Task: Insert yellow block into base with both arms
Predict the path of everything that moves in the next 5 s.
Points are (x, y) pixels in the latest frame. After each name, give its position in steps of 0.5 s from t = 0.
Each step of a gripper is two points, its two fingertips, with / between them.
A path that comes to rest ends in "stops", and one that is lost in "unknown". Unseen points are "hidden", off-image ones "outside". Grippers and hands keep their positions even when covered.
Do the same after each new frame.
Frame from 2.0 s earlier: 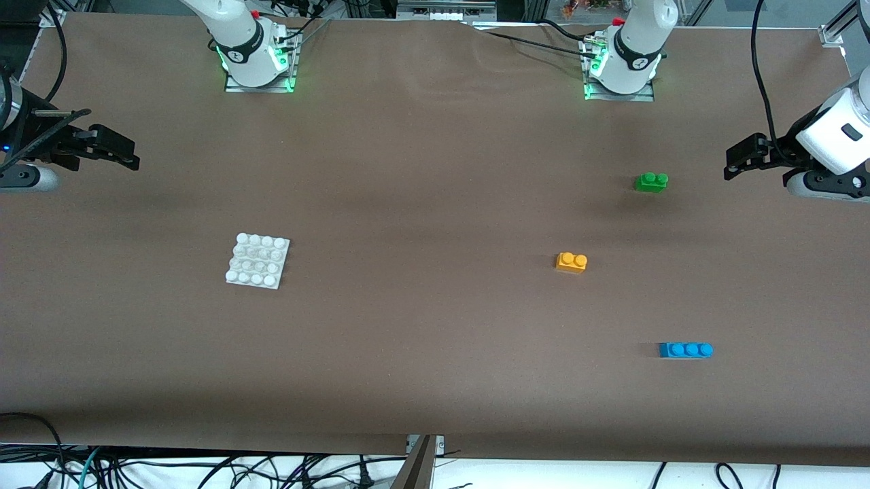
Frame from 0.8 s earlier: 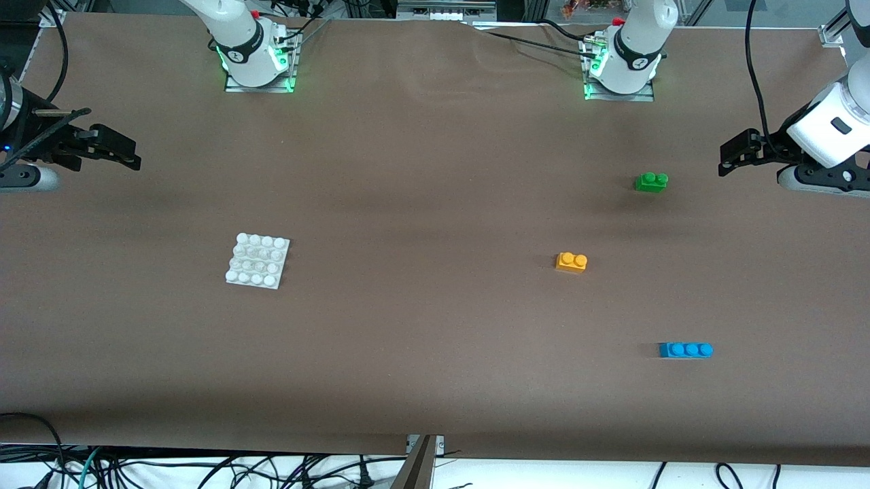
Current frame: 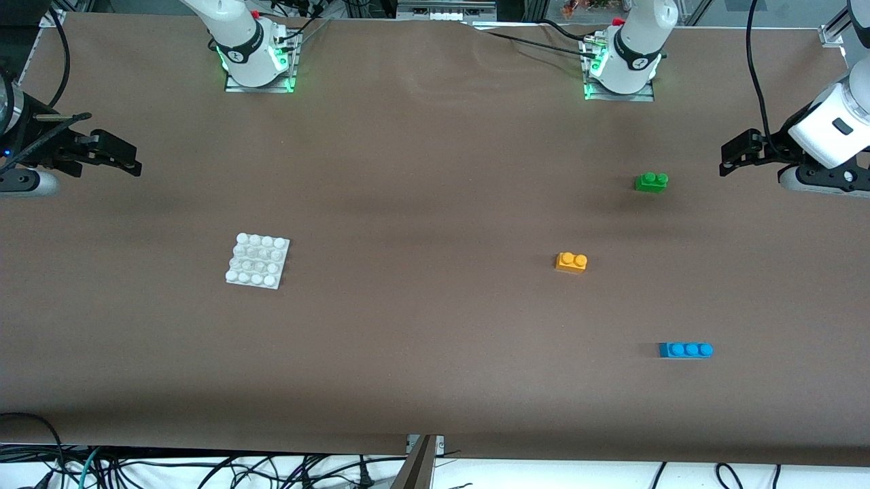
robot's right gripper: (83, 171)/(137, 170) (83, 173)/(137, 172) (82, 174)/(136, 173) (82, 175)/(136, 174) (107, 200)/(157, 200) (147, 241)/(189, 242) (177, 266)/(215, 269) (199, 265)/(234, 268) (209, 263)/(242, 267) (216, 261)/(249, 265) (222, 264)/(252, 267)

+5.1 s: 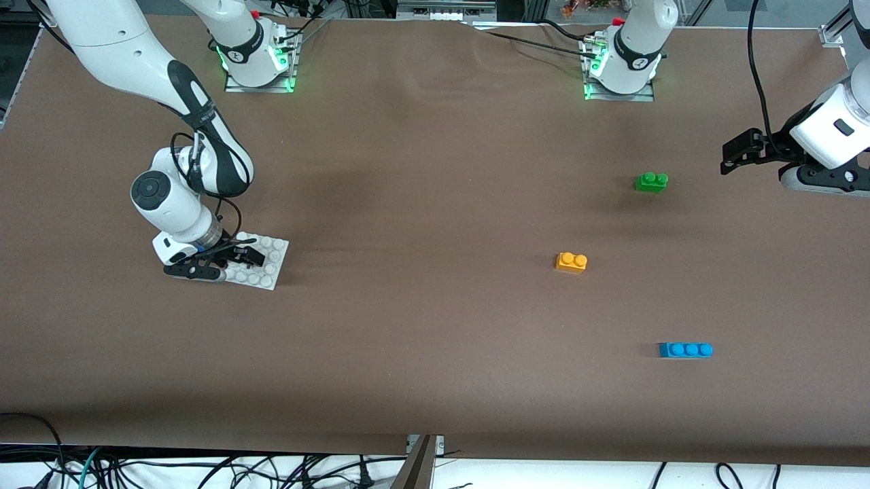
white studded base: (256, 261) (264, 262) (286, 263) (314, 264) (347, 264) (375, 261) (408, 257) (440, 253) (457, 248) stops
robot's left gripper: (724, 169)/(777, 175) (724, 169)/(777, 175) (724, 169)/(777, 174) (724, 169)/(777, 174) (723, 168)/(777, 174) (723, 168)/(777, 174) (723, 168)/(777, 174) (723, 168)/(777, 174) (723, 168)/(776, 173) (723, 167)/(776, 173) (700, 173)/(750, 180)
robot's right gripper: (223, 264)/(253, 267) (231, 266)/(257, 269) (259, 267)/(282, 269) (287, 271)/(310, 273) (320, 272)/(344, 272) (342, 274)/(366, 273) (382, 268)/(406, 269) (416, 262)/(441, 263) (433, 257)/(458, 257) (430, 258)/(459, 258) (389, 272)/(430, 276)

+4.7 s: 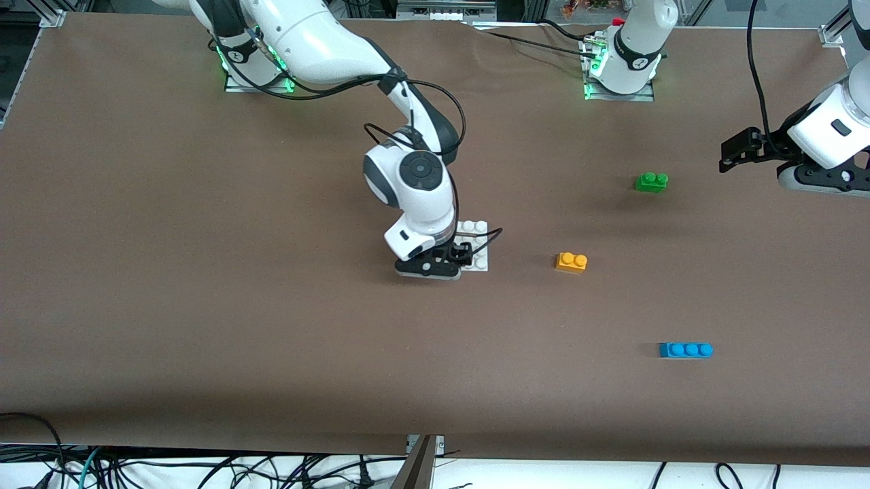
robot's left gripper: (722, 167)/(775, 173) (677, 191)/(725, 199) (605, 241)/(645, 253) (571, 260)/(606, 272) (559, 255)/(592, 268) stops
robot's right gripper: (422, 264)/(457, 267) (321, 261)/(365, 265) (157, 214)/(206, 214) (87, 180)/(141, 176) (100, 166)/(154, 161) (94, 163)/(149, 158) (94, 158)/(148, 153) (97, 145)/(151, 140) (102, 148)/(154, 143) stops

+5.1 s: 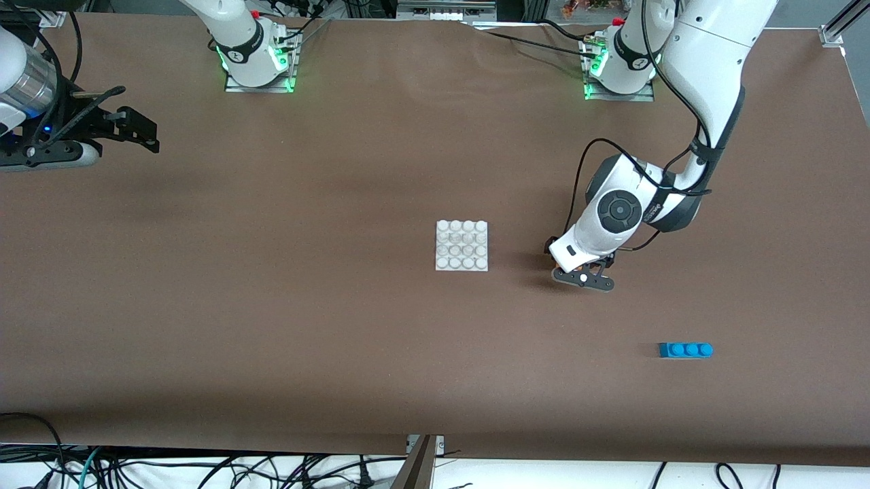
yellow block: hidden hidden (571, 264) (539, 256) (506, 249) hidden hidden hidden hidden (464, 232) (464, 232)
robot's left gripper: (554, 255)/(588, 263) (559, 258)/(583, 263) (569, 258)/(594, 263) (528, 254)/(554, 256) (471, 230)/(497, 232) (451, 233)/(474, 236) stops

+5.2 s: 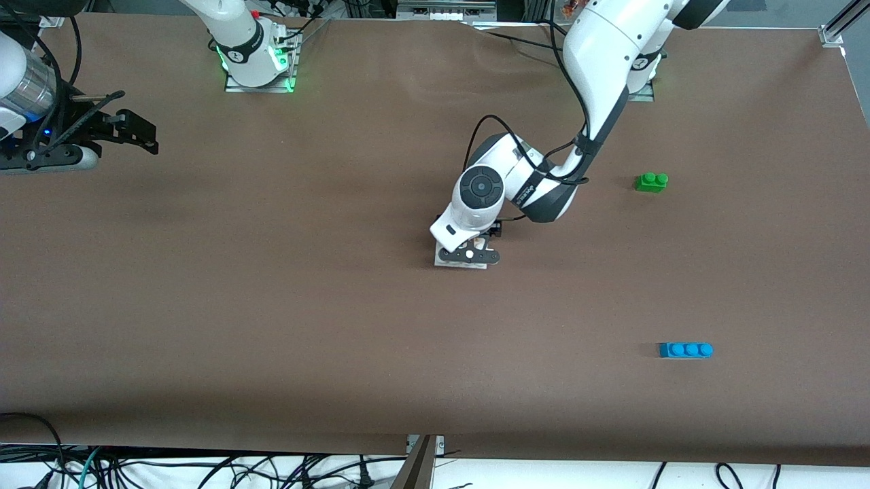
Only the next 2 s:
robot's left gripper: (447, 231)/(483, 233) (502, 233)/(545, 230) (654, 213)/(705, 212) (732, 205)/(786, 208) (723, 175)/(779, 180)

